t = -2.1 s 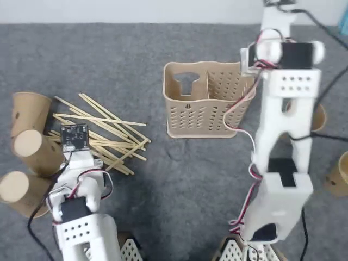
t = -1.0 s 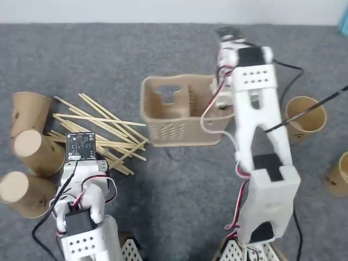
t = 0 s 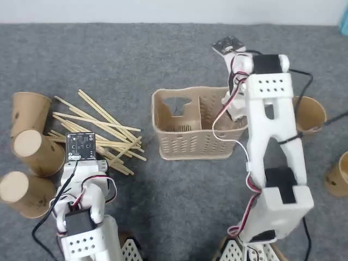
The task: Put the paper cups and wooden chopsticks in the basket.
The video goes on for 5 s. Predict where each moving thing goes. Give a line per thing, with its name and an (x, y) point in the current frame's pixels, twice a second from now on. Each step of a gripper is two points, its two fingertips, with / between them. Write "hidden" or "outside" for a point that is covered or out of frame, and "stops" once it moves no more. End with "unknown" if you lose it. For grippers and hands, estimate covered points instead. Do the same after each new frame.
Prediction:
brown paper cup: (303, 120) (303, 120) (303, 120) (303, 120) (313, 114) (329, 97) (289, 99) (234, 108) (228, 114) (229, 110) (230, 110)
right gripper: (235, 117)/(245, 112) (258, 112)/(275, 107) (308, 112)/(325, 114) (309, 120)/(324, 123) (324, 116)/(332, 119) outside outside (255, 102)/(264, 99) (247, 108)/(257, 107) (246, 106)/(256, 104) (253, 113)/(268, 111)

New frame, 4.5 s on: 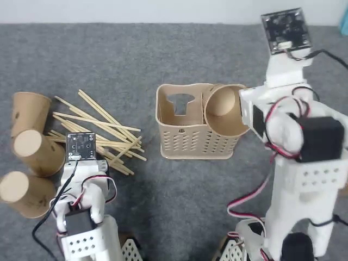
brown paper cup: (229, 110) (230, 110) (231, 110) (231, 110) (231, 110) (234, 103) (234, 98) (228, 103) (225, 109) stops
right gripper: (246, 106)/(256, 104) (253, 113)/(268, 111) (257, 118)/(276, 117) (251, 118)/(268, 116) (244, 118)/(259, 115) (251, 107)/(259, 106) (251, 102)/(259, 102) (254, 101)/(268, 101) (287, 119)/(304, 122) (329, 147)/(344, 156) (332, 160)/(345, 169)

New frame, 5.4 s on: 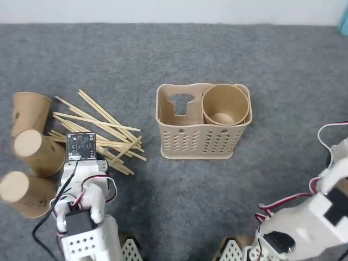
brown paper cup: (345, 176) (347, 163) hidden (275, 78) (263, 83) (243, 93) (232, 99) (228, 103) (225, 106) stops
right gripper: (335, 170)/(346, 179) outside (314, 92)/(322, 89) (282, 90)/(290, 86) (251, 95)/(260, 89) (236, 107)/(245, 100) (228, 115)/(241, 105) (227, 121)/(243, 108) (229, 123)/(247, 110) (239, 118)/(253, 110) (248, 114)/(259, 111)

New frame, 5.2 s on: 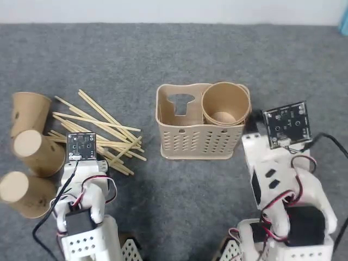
brown paper cup: (39, 153) (39, 153) (39, 152) (40, 152) (40, 151) (55, 150) (78, 153) (82, 154) (82, 156) (90, 150) (99, 144)
left gripper: (90, 158)/(94, 158) (81, 156)/(87, 154) (69, 150)/(77, 148) (50, 141)/(64, 138) (38, 141)/(57, 139) (69, 141)/(88, 137) (101, 138)/(121, 135) (83, 145)/(101, 143) (54, 154)/(69, 152) (60, 152)/(73, 149) (66, 149)/(77, 146)
right gripper: (252, 112)/(261, 111) (261, 143)/(267, 142) (265, 162)/(270, 161) (264, 164)/(269, 163) (263, 165)/(268, 164) stops

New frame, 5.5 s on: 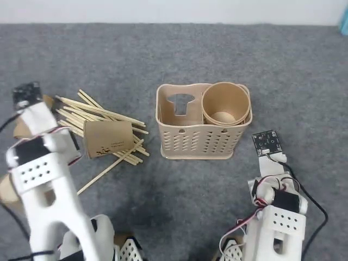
brown paper cup: (108, 138) (116, 134) (131, 128) (137, 125) (131, 126) (123, 129) (122, 130) (122, 130) (121, 130) (124, 130) (132, 124)
left gripper: (72, 147)/(80, 143) (97, 142)/(105, 138) (116, 134)/(126, 130) (123, 129)/(140, 119) (116, 129)/(139, 106) (108, 133)/(129, 109) (110, 138)/(129, 117) (110, 137)/(127, 116) (109, 137)/(125, 114) (113, 135)/(128, 111) (129, 129)/(146, 107)

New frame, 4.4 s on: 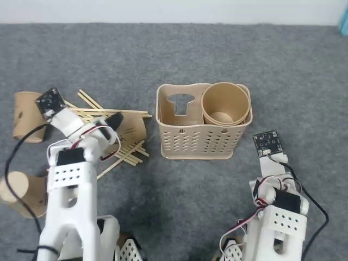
brown paper cup: (121, 130) (132, 126) (133, 120) (119, 116) (88, 107) (85, 88) (135, 81) (183, 77) (219, 80) (222, 90) (224, 100)
left gripper: (108, 137)/(122, 114) (129, 129)/(147, 106) (130, 127)/(145, 110) (124, 122)/(133, 115) (103, 113)/(111, 110) (102, 99)/(111, 98) (152, 89)/(160, 92) (196, 85)/(204, 90) (224, 90)/(229, 95) (226, 95)/(222, 98) (228, 101)/(215, 100)

